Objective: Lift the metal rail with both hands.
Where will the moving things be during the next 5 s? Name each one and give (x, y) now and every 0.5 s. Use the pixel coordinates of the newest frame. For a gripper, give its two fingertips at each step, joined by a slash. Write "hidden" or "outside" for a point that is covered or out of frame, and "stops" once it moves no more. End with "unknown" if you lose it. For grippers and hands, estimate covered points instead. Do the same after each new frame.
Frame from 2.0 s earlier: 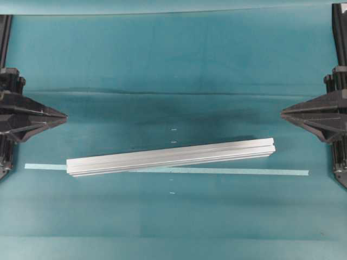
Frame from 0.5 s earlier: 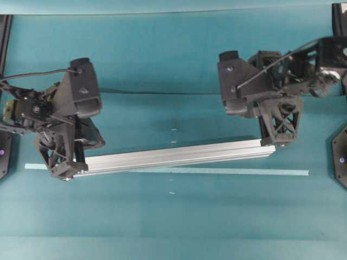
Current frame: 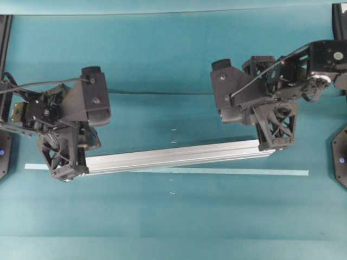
robot's left gripper: (111, 143)/(112, 149) (112, 131)/(115, 169) (115, 132)/(115, 171) (122, 138)/(123, 174) (120, 141)/(122, 176) (124, 145)/(126, 178) (125, 148)/(127, 181) (128, 149)/(130, 181) (129, 157)/(130, 174) (131, 162)/(131, 172) (130, 161)/(131, 171)
robot's right gripper: (239, 127)/(237, 121) (240, 147)/(232, 111) (239, 151)/(232, 116) (240, 161)/(233, 127) (240, 165)/(233, 132) (239, 167)/(232, 135) (238, 169)/(232, 137) (238, 169)/(232, 138) (238, 165)/(234, 142) (238, 161)/(236, 149) (237, 161)/(234, 149)

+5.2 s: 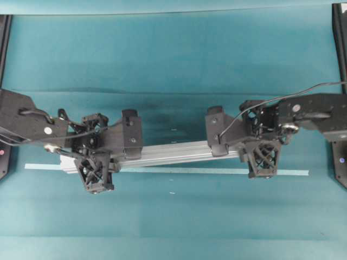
silver metal rail: (171, 153) (172, 141) (171, 129) (171, 121) (170, 115) (171, 114) (174, 123) (175, 137) (175, 148) (174, 154) (172, 157)
robot's left gripper: (129, 158)/(130, 168) (130, 146)/(130, 158) (123, 135)/(125, 148) (123, 130)/(124, 143) (122, 124)/(123, 138) (121, 110)/(121, 123) (126, 115)/(126, 128) (134, 128)/(134, 140) (136, 142)/(136, 153) (137, 147)/(136, 158) (136, 151)/(136, 161)
robot's right gripper: (239, 159)/(237, 146) (250, 147)/(248, 134) (247, 128)/(244, 113) (247, 122)/(244, 105) (248, 122)/(245, 106) (252, 134)/(252, 118) (253, 140)/(254, 125) (249, 154)/(249, 140) (244, 163)/(244, 150) (239, 171)/(238, 159) (235, 172)/(235, 159)

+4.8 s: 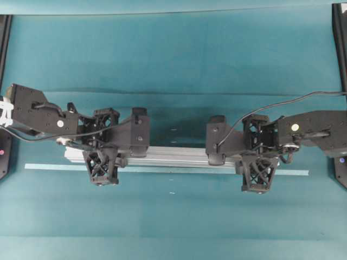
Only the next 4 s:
robot's left gripper: (135, 150)/(135, 161) (137, 152)/(136, 162) (138, 155)/(138, 165) (139, 155)/(139, 165) (139, 155)/(139, 165) (139, 145)/(139, 176) (142, 139)/(139, 172) (128, 124)/(124, 162) (104, 112)/(100, 154)
robot's right gripper: (235, 172)/(235, 160) (235, 171)/(235, 159) (234, 169)/(234, 157) (234, 169)/(233, 157) (232, 173)/(232, 156) (230, 186)/(231, 156) (223, 176)/(226, 144) (220, 152)/(223, 116) (237, 142)/(239, 103)

